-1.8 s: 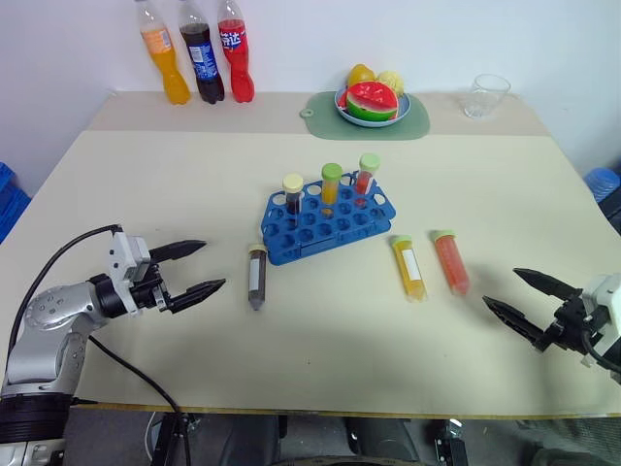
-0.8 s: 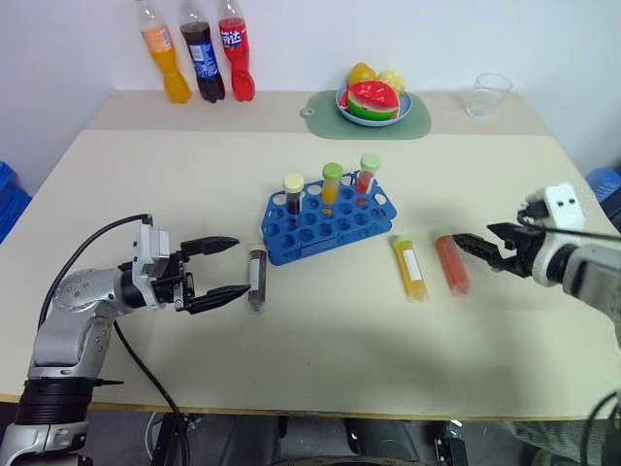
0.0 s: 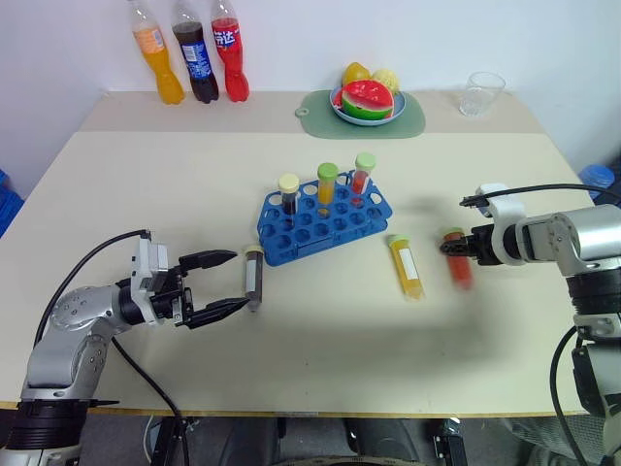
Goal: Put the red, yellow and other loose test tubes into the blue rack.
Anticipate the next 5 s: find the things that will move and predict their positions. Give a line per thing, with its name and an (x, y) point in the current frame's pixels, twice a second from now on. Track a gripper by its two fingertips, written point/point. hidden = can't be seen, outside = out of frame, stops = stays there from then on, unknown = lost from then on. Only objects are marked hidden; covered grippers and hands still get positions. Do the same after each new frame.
red test tube with green cap: (458, 258) (441, 231) (382, 183) (372, 185) (367, 187) (372, 198) stops
yellow test tube with green cap: (407, 267) (400, 265) (404, 267) (402, 266) (400, 266) (402, 266) (403, 266) (401, 266) (403, 263) (357, 229) (328, 201)
left gripper: (238, 253)/(250, 299) (236, 249)/(251, 292) (232, 241)/(248, 282) (228, 238)/(245, 280) (227, 236)/(246, 277) (233, 237)/(253, 277) (241, 241)/(260, 281) (242, 247)/(261, 288) (237, 249)/(256, 290) stops
right gripper: (440, 249)/(449, 246) (421, 222)/(437, 212) (369, 173)/(391, 164) (358, 174)/(381, 167) (353, 176)/(376, 170) (362, 192)/(395, 166) (383, 225)/(417, 201) (385, 255)/(415, 242) (382, 259)/(402, 248) (339, 225)/(357, 212) (312, 195)/(333, 183)

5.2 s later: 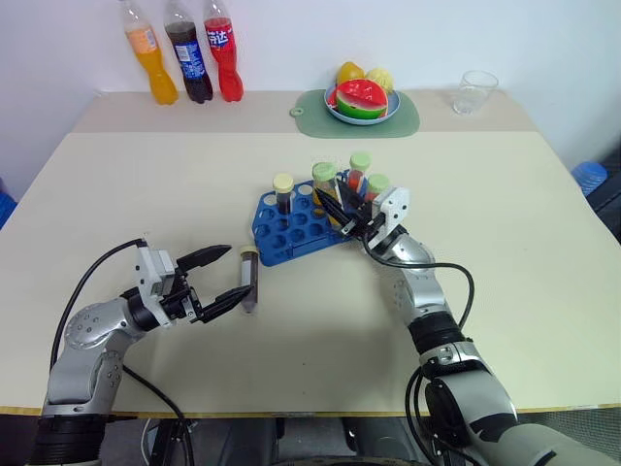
red test tube with green cap: (374, 200) (374, 199) (376, 199) (376, 198) (376, 197) (376, 197) (377, 197) (378, 197) (377, 197) (376, 197) (387, 198)
yellow test tube with green cap: (330, 197) (325, 195) (330, 193) (329, 193) (330, 193) (331, 191) (334, 194) (339, 203) (343, 210) (341, 210) (352, 210)
left gripper: (232, 247)/(252, 286) (230, 248)/(253, 284) (218, 226)/(245, 256) (220, 225)/(247, 254) (222, 226)/(249, 255) (221, 229)/(249, 258) (218, 229)/(248, 255) (213, 227)/(245, 250) (197, 228)/(234, 246) (238, 249)/(248, 247) (252, 253)/(261, 256)
right gripper: (314, 188)/(336, 178) (310, 187)/(330, 179) (316, 210)/(348, 180) (316, 208)/(347, 181) (318, 203)/(344, 177) (324, 201)/(341, 188) (331, 211)/(348, 195) (340, 230)/(361, 204) (363, 253)/(385, 217) (382, 257)/(402, 218) (378, 295)/(388, 247)

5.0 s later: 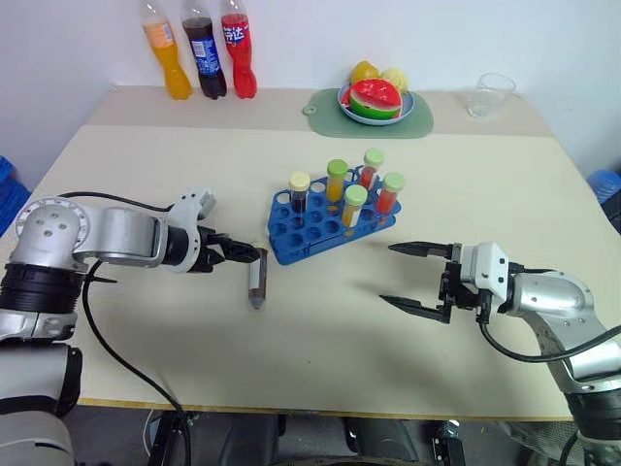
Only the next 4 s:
dark test tube with cream cap: (257, 276) (256, 276) (248, 264) (230, 201) (294, 186) (330, 205) (326, 211) (323, 219) (320, 224)
left gripper: (252, 253)/(261, 256) (251, 254)/(269, 257) (247, 245)/(259, 247) (229, 180)/(238, 182) (287, 166)/(305, 177) (325, 188)/(342, 200) (321, 191)/(339, 207) (316, 193)/(336, 216) (305, 189)/(329, 217)
right gripper: (378, 295)/(388, 247) (375, 291)/(385, 244) (373, 288)/(385, 242) (367, 277)/(379, 231) (383, 280)/(403, 242) (407, 282)/(430, 243) stops

